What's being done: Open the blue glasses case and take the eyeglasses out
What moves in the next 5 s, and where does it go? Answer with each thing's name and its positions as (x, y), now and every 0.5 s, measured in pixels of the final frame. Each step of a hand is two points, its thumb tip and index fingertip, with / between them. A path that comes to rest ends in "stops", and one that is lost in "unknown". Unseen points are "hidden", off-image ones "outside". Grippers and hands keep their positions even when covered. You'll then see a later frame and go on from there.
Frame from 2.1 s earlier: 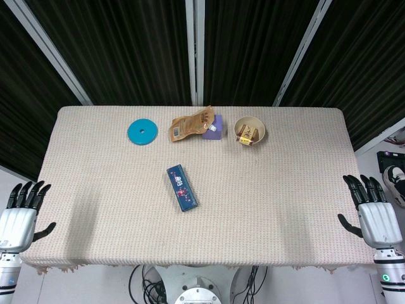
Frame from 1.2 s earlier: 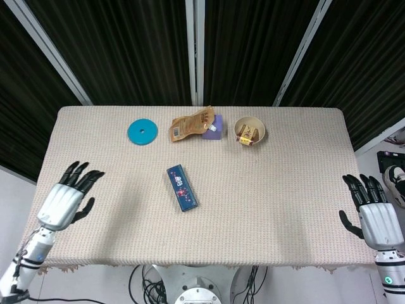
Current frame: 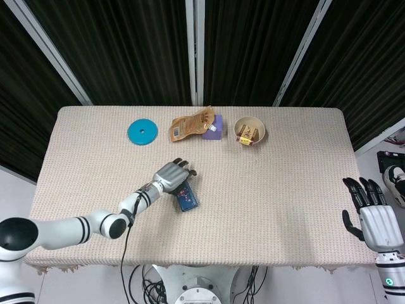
blue glasses case: (182, 188) (174, 194) (172, 198) (172, 198) (172, 198) (172, 198) (171, 197) (169, 194) (168, 186) (168, 183) (170, 186)
left robot hand: (180, 189)/(196, 174) (156, 193)/(171, 175) (161, 207)/(176, 184) (168, 210)/(183, 186) (165, 208)/(180, 187) (164, 208)/(179, 189) (163, 207)/(177, 189) (160, 203)/(175, 184) (161, 182)/(173, 163) (165, 184)/(173, 173) (169, 205)/(182, 192)
right robot hand: (344, 210)/(343, 179) (338, 210)/(335, 179) (334, 209)/(331, 177) (334, 210)/(331, 178) (335, 210)/(333, 178) (335, 210)/(334, 178) (335, 211)/(334, 178) (336, 212)/(335, 179) (340, 214)/(340, 182) stops

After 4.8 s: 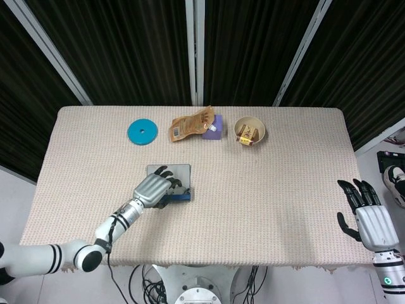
blue glasses case: (168, 183) (173, 191) (175, 193) (180, 190) (193, 191) (204, 192) (204, 192) (198, 195) (184, 193) (171, 189) (167, 187)
wire-frame eyeglasses: (170, 192) (170, 201) (170, 204) (174, 200) (185, 197) (195, 196) (195, 196) (188, 194) (174, 187) (165, 179) (163, 177)
left robot hand: (168, 201)/(181, 186) (172, 212)/(184, 201) (154, 206)/(170, 185) (156, 198)/(174, 170) (172, 191)/(192, 160) (191, 199)/(214, 168) (198, 208)/(219, 177) (192, 203)/(209, 178) (178, 187)/(188, 167) (166, 174)/(175, 151) (164, 178)/(174, 154)
right robot hand: (339, 213)/(338, 181) (339, 213)/(338, 181) (337, 212)/(336, 180) (340, 213)/(340, 181) (345, 214)/(345, 182) stops

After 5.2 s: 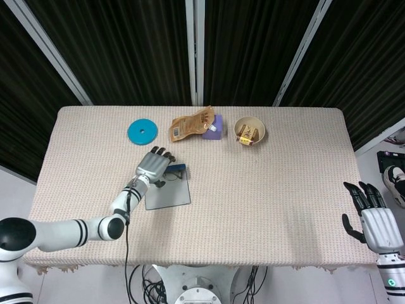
blue glasses case: (167, 187) (164, 193) (165, 195) (164, 195) (164, 195) (170, 188) (175, 183) (179, 180) stops
wire-frame eyeglasses: (163, 177) (165, 182) (165, 184) (165, 184) (165, 184) (170, 177) (172, 178) (167, 199) stops
left robot hand: (165, 182)/(175, 161) (168, 188)/(176, 171) (167, 183)/(173, 172) (168, 181)/(173, 174) (168, 181)/(172, 174) (172, 175)/(176, 167) (176, 171)/(182, 161) (180, 169)/(189, 157) (179, 175)/(191, 153) (169, 193)/(174, 183) (161, 202)/(165, 192)

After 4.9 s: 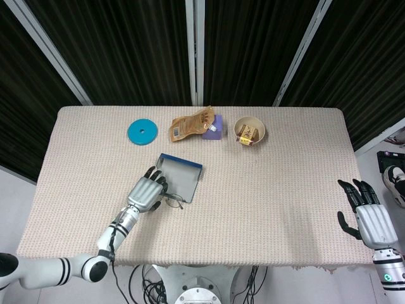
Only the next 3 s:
wire-frame eyeglasses: (166, 199) (166, 199) (164, 196) (156, 207) (158, 219) stops
left robot hand: (160, 202)/(165, 191) (163, 201)/(166, 193) (162, 200)/(164, 194) (155, 210)/(156, 205) (144, 216)/(150, 195) (93, 197)/(87, 159) (44, 222)/(28, 184)
right robot hand: (339, 212)/(338, 181) (340, 212)/(339, 181) (340, 212)/(339, 181) (339, 213)/(338, 181) (341, 212)/(341, 180) (347, 210)/(348, 178) (345, 216)/(345, 184)

